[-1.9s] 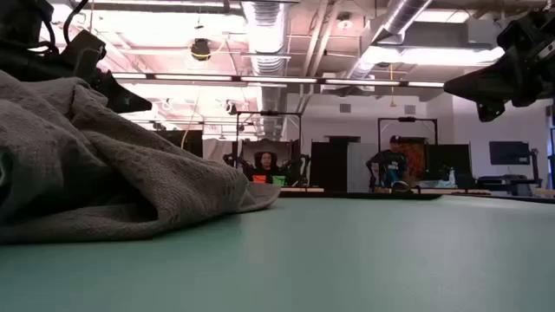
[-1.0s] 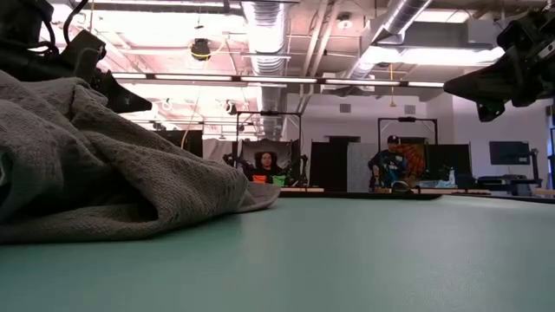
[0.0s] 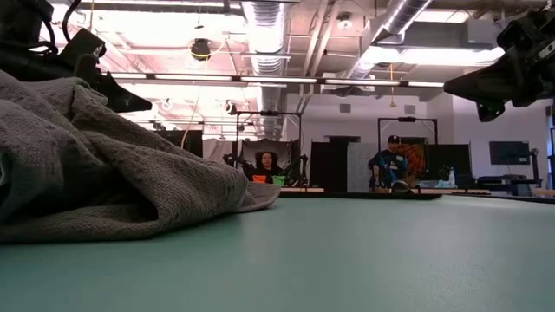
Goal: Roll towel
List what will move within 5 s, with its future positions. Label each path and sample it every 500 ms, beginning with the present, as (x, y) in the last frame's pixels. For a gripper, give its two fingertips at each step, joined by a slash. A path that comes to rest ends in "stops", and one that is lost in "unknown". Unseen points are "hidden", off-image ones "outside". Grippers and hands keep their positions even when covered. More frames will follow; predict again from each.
robot's left gripper: (150, 106)/(150, 106) (150, 106)/(150, 106) (154, 87)/(154, 87) (153, 54)/(153, 54) (153, 56)/(153, 56) (154, 72)/(154, 72) (152, 83)/(152, 83) (143, 44)/(142, 42) outside (151, 67)/(146, 59) (163, 76)/(158, 69)
robot's right gripper: (444, 98)/(442, 100) (441, 82)/(440, 85) (444, 50)/(442, 53) outside outside (318, 34)/(316, 37) (291, 83)/(290, 84) (273, 107)/(274, 108) (247, 65)/(255, 76) (249, 121)/(260, 122) (239, 191)/(247, 184)

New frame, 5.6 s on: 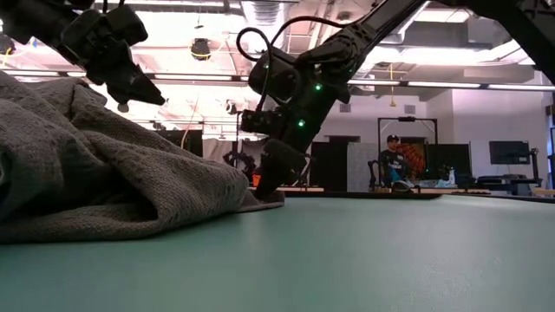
grey towel: (101, 168) (108, 161) (166, 154) (174, 154) (178, 154) (179, 155) (180, 155) (181, 155) (182, 156) (186, 154) (223, 103)
robot's left gripper: (163, 101)/(160, 95) (170, 87)/(167, 81) (161, 90)/(157, 84) (144, 128)/(147, 123) (132, 140)/(133, 134) (126, 146)/(128, 138) (130, 156)/(131, 151) (139, 139)/(140, 139) (137, 167)/(137, 169) (157, 139)/(157, 139) (165, 29)/(165, 29)
robot's right gripper: (251, 201)/(251, 201) (236, 104)/(236, 104) (260, 57)/(260, 57) (261, 57)/(261, 56) (264, 60)/(264, 59) (265, 60)/(265, 60) (264, 60)/(265, 60) (264, 61)/(264, 61) (264, 63)/(264, 63) (272, 60)/(272, 60) (304, 25)/(304, 24)

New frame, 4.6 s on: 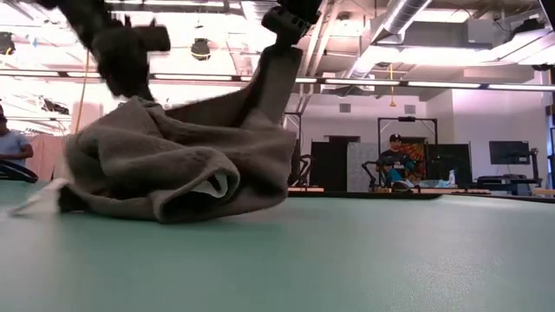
grey towel: (186, 153) (232, 90) (232, 109) (266, 130) (321, 152) (322, 154) (323, 155) (321, 155) (307, 158) (313, 158) (316, 158)
robot's left gripper: (162, 112)/(162, 112) (166, 13)/(166, 13) outside (156, 40)/(156, 40) (137, 118)/(136, 118) (149, 166)/(147, 174) (145, 186)/(141, 198) (144, 184)/(144, 185) (144, 142)/(144, 143) (132, 152)/(132, 152) (122, 167)/(115, 170)
robot's right gripper: (278, 57)/(279, 56) (311, 11)/(312, 11) outside (361, 20)/(362, 19) (370, 27)/(371, 27) (373, 39)/(374, 38) (376, 43)/(376, 42) (377, 44)/(377, 44) (378, 48)/(378, 47) stops

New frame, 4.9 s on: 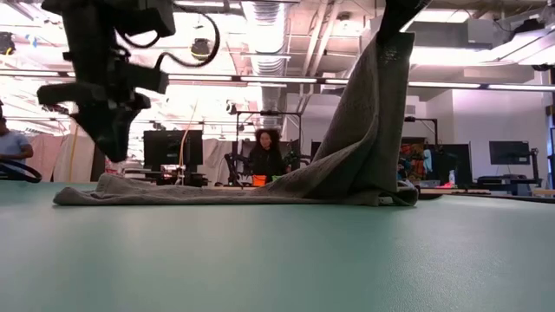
grey towel: (316, 158) (316, 158) (317, 158) (313, 158) (262, 151) (263, 127) (286, 117) (284, 121) (289, 142) (284, 133) (273, 104)
robot's left gripper: (123, 161)/(117, 163) (118, 180)/(111, 186) (108, 198)/(102, 206) (128, 175)/(128, 175) (154, 84)/(154, 84) (156, 7)/(156, 7) outside (153, 16)/(153, 16) (98, 71)/(98, 71) (18, 60)/(18, 59) outside
robot's right gripper: (380, 49)/(380, 49) (380, 49)/(380, 49) (380, 49)/(380, 49) (381, 51)/(381, 50) (379, 47)/(380, 47) outside outside outside (438, 52)/(439, 52) outside outside

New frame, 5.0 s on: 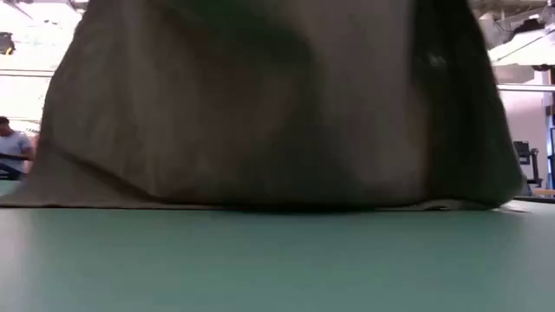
grey towel: (273, 104) (263, 102) (253, 101) (265, 120) (277, 140) (284, 154) (274, 149) (276, 162) (278, 173) (281, 179) (284, 188)
robot's left gripper: outside outside outside (44, 104)/(44, 104) (22, 40)/(22, 40) (102, 33)/(102, 33) (122, 54)/(122, 54) (114, 83)/(114, 83) (125, 103)/(125, 103) (130, 115)/(130, 115) (133, 119)/(138, 124)
robot's right gripper: outside outside (403, 8)/(404, 7) (456, 47)/(456, 47) outside (452, 91)/(452, 91) (433, 105)/(434, 104) (443, 129)/(444, 128) (438, 140)/(438, 139) (436, 143)/(437, 142) (429, 149)/(441, 141)

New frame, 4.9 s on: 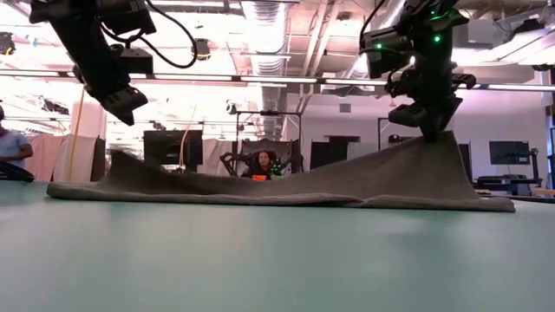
grey towel: (286, 185) (277, 197) (277, 197) (277, 197) (277, 197) (277, 197) (277, 197) (277, 197) (277, 197) (277, 197) (272, 194)
robot's left gripper: (132, 119)/(135, 122) (141, 137)/(140, 139) (140, 140)/(130, 143) (147, 169)/(133, 176) (156, 185)/(146, 192) (147, 200)/(147, 200) (131, 199)/(131, 199) (149, 185)/(147, 187) (165, 189)/(156, 197) (160, 205)/(160, 206) (143, 188)/(143, 188)
robot's right gripper: (431, 148)/(440, 141) (427, 152)/(435, 142) (451, 185)/(445, 176) (472, 218)/(463, 207) (472, 223)/(466, 212) (472, 218)/(472, 217) (488, 204)/(488, 204) (460, 201)/(454, 186) (452, 215)/(446, 200) (457, 218)/(456, 214) (458, 208)/(458, 208)

